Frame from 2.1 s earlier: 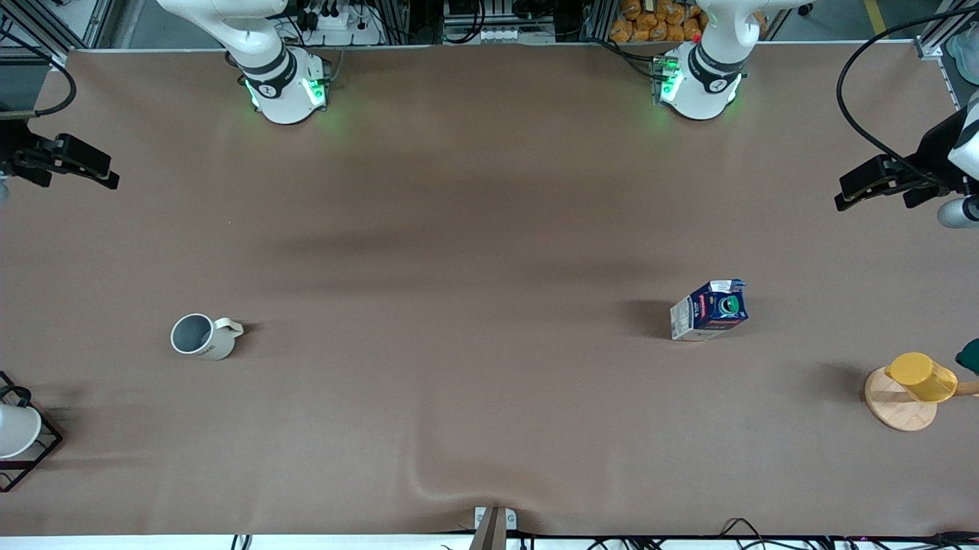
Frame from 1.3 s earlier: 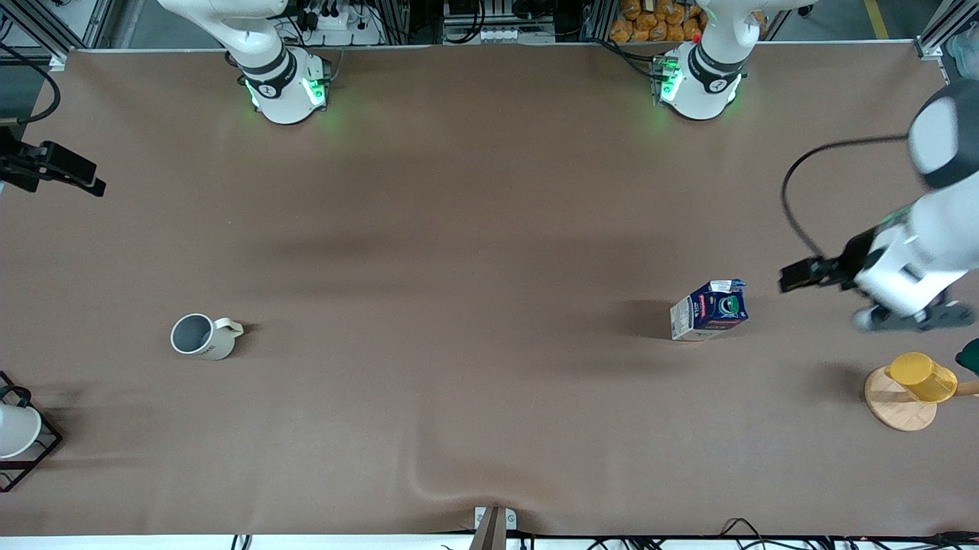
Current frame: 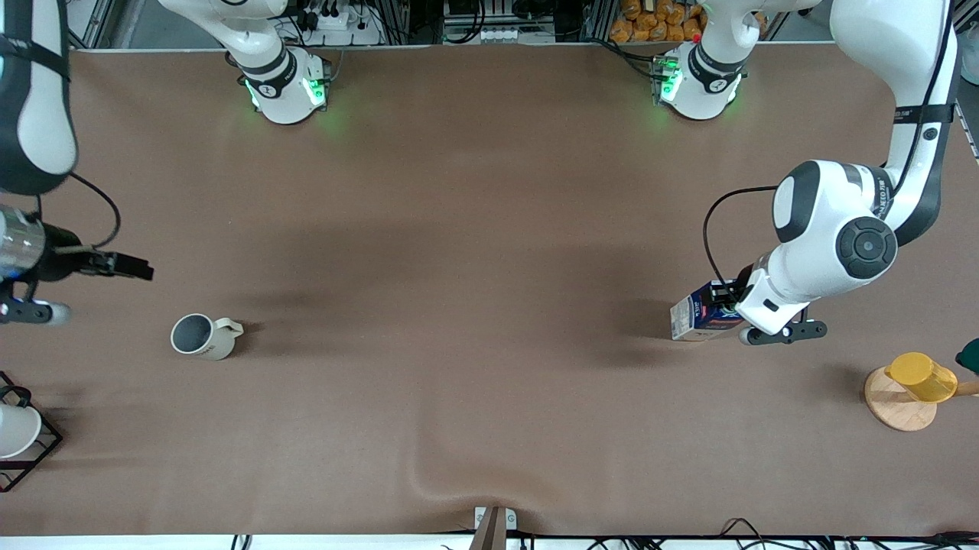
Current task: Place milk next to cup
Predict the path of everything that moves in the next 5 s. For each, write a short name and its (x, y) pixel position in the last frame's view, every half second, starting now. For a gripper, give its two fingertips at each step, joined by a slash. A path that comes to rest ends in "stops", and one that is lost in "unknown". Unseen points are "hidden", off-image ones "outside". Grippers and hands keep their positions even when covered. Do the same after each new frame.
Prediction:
grey mug: (203, 336) (203, 336) (203, 336) (203, 336) (207, 334) (233, 326) (292, 309) (357, 297) (413, 294) (442, 299) (450, 322)
blue and white milk carton: (708, 310) (710, 312) (715, 317) (714, 323) (707, 328) (691, 327) (662, 320) (641, 304) (629, 283) (627, 269) (620, 260)
robot's left gripper: (707, 302)/(741, 298) (712, 302)/(733, 300) (723, 303)/(745, 301) (720, 303)/(743, 301) (717, 308)/(741, 307) (702, 303)/(726, 303) (672, 295)/(697, 297) (632, 271)/(656, 273) (632, 258)/(656, 260) (633, 242)/(658, 245) (625, 234)/(650, 236)
robot's right gripper: (97, 270)/(150, 274) (170, 321)/(214, 331) (195, 330)/(231, 348) (197, 324)/(232, 343) (214, 332)/(227, 339) (239, 326)/(241, 327) (301, 314)/(302, 316) (375, 302)/(376, 303) (420, 308)/(421, 310) (447, 313)/(447, 315) (452, 337)/(452, 339)

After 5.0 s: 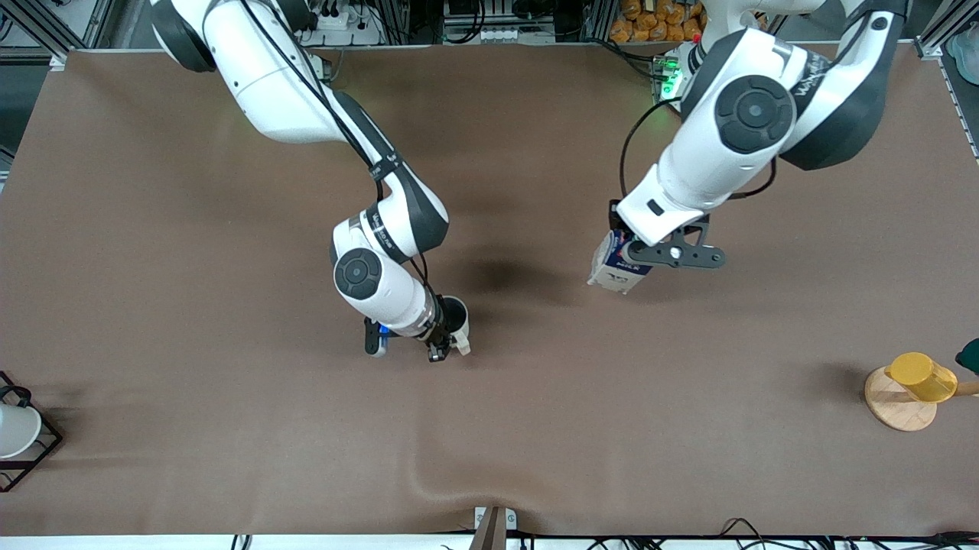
grey mug: (450, 322) (447, 333) (444, 345) stops
blue and white milk carton: (620, 260) (611, 246) (602, 232) (576, 220) (524, 229) (483, 251) (473, 265) (463, 279) (458, 284) (454, 287) (450, 287)
robot's left gripper: (625, 234)/(650, 236) (610, 221)/(634, 223) (600, 210)/(624, 210) (579, 195)/(603, 195) (509, 203)/(532, 200) (471, 229)/(493, 224) (460, 248)/(481, 247) (454, 253)/(476, 252) (451, 260)/(472, 259) (444, 266)/(470, 265) (433, 268)/(479, 265)
robot's right gripper: (452, 337)/(452, 339) (445, 349)/(444, 361) (442, 330)/(442, 372) (388, 316)/(399, 363) (253, 312)/(279, 349) (172, 306)/(206, 333) (154, 309)/(189, 333) (154, 309)/(189, 333) (155, 309)/(190, 333) (153, 308)/(191, 328) (125, 270)/(172, 284)

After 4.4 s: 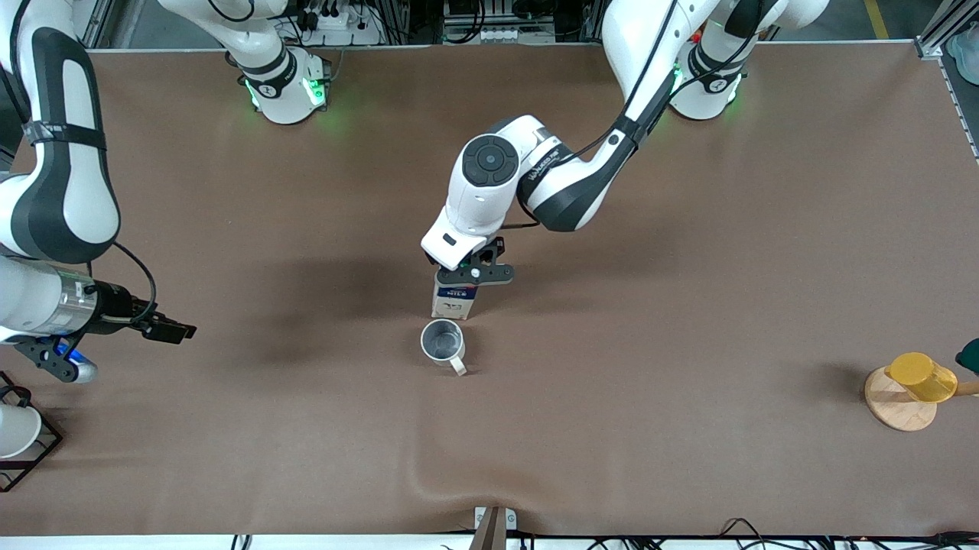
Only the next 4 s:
robot's left gripper: (446, 266)/(469, 264) (435, 268)/(480, 265) (426, 249)/(475, 246) (519, 229)/(574, 218) (633, 215)/(691, 193) (733, 201)/(800, 190) (808, 182)/(878, 181) (824, 164)/(893, 161) (826, 162)/(893, 159)
robot's right gripper: (155, 309)/(191, 331) (127, 279)/(173, 293) (97, 234)/(150, 240) (72, 203)/(133, 203) (54, 184)/(118, 182) (61, 178)/(122, 178) (66, 176)/(125, 178) (55, 176)/(116, 175) (40, 173)/(103, 172)

